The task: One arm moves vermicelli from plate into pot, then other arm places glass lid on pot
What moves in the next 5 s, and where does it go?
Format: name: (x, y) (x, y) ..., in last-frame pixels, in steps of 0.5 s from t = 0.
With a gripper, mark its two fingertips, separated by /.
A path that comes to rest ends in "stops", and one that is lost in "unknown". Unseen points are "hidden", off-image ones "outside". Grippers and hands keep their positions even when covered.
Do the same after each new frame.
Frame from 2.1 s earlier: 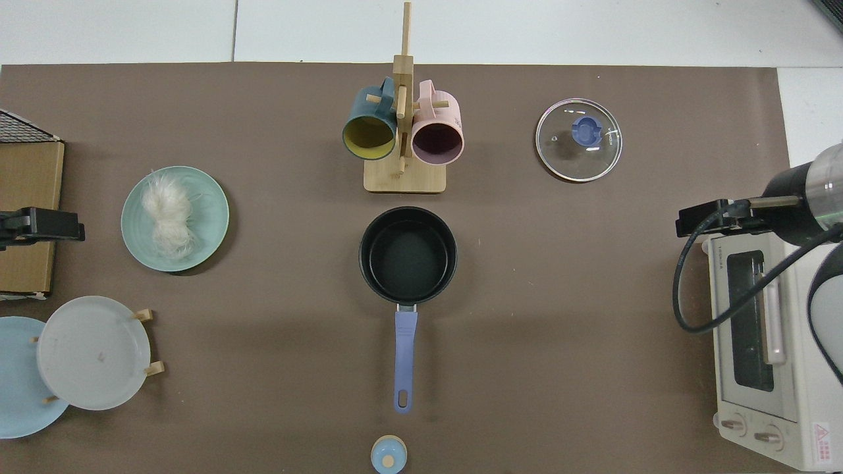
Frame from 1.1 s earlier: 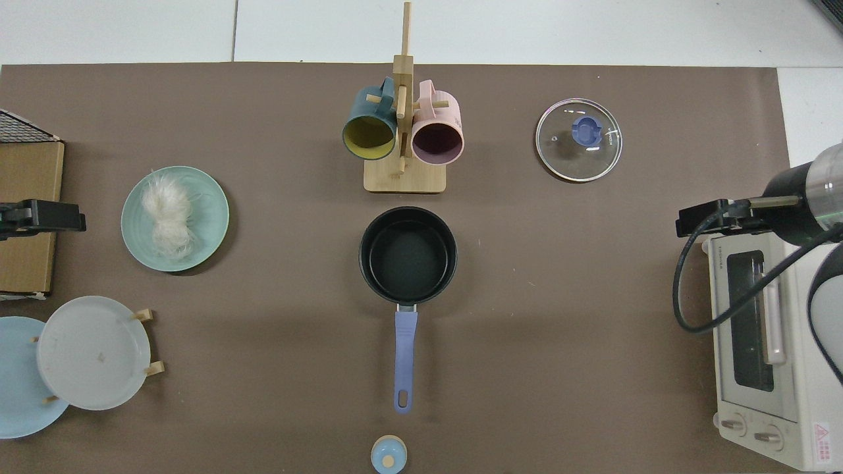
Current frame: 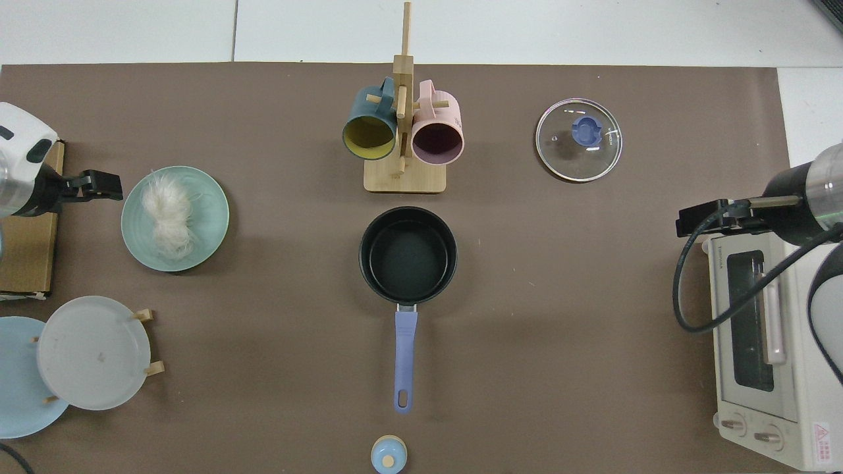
white vermicelli bundle: (167, 216) (167, 216) (167, 216) (166, 215) (137, 192) (254, 219) (356, 253) (392, 270) (416, 279) (411, 275) (405, 265)
robot's left gripper: (155, 184)/(105, 200) (183, 190)/(136, 203) (190, 202)/(144, 214) (180, 202)/(158, 207) (150, 178)/(125, 184) (281, 200)/(256, 206) (385, 241)/(362, 247) (425, 258)/(405, 264) (428, 260)/(408, 265) (406, 246)/(387, 252) (420, 223)/(382, 240)
robot's right gripper: (754, 228)/(685, 229) (754, 228)/(685, 229) (754, 228)/(685, 229) (754, 227)/(685, 229) (754, 227)/(685, 229) (753, 240)/(683, 242) (770, 217)/(697, 220) (688, 144)/(629, 146) (635, 134)/(586, 134) (617, 134)/(571, 135) (610, 129)/(565, 130)

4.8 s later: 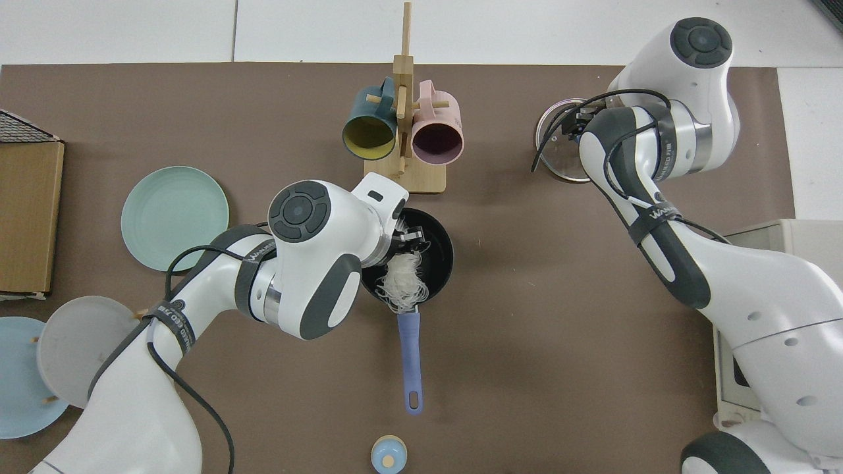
glass lid with blue knob: (578, 140) (578, 140) (578, 140) (571, 144) (530, 215) (477, 248) (417, 251) (403, 251) stops
robot's left gripper: (410, 237)/(386, 246) (395, 191)/(350, 214) (238, 172)/(175, 193) (75, 208)/(3, 221) (112, 216)/(39, 222) (140, 219)/(67, 222) (140, 219)/(67, 222) (129, 219)/(56, 223) stops
robot's right gripper: (611, 131)/(566, 132) (607, 129)/(571, 130) (602, 128)/(572, 129) (608, 131)/(574, 132) (577, 206)/(539, 206) (475, 248)/(439, 244) (421, 243)/(388, 240) (420, 246)/(386, 243) stops

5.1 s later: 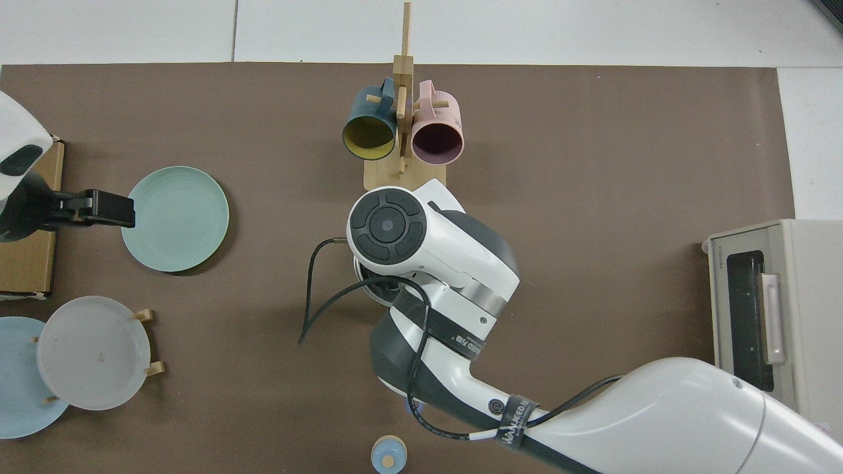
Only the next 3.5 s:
robot's right gripper: (423, 252)/(390, 249) (423, 252)/(389, 249) (434, 248)/(382, 244) (450, 248)/(394, 243) (567, 239)/(493, 235) (690, 241)/(616, 233) (700, 242)/(627, 233) (703, 237)/(631, 237)

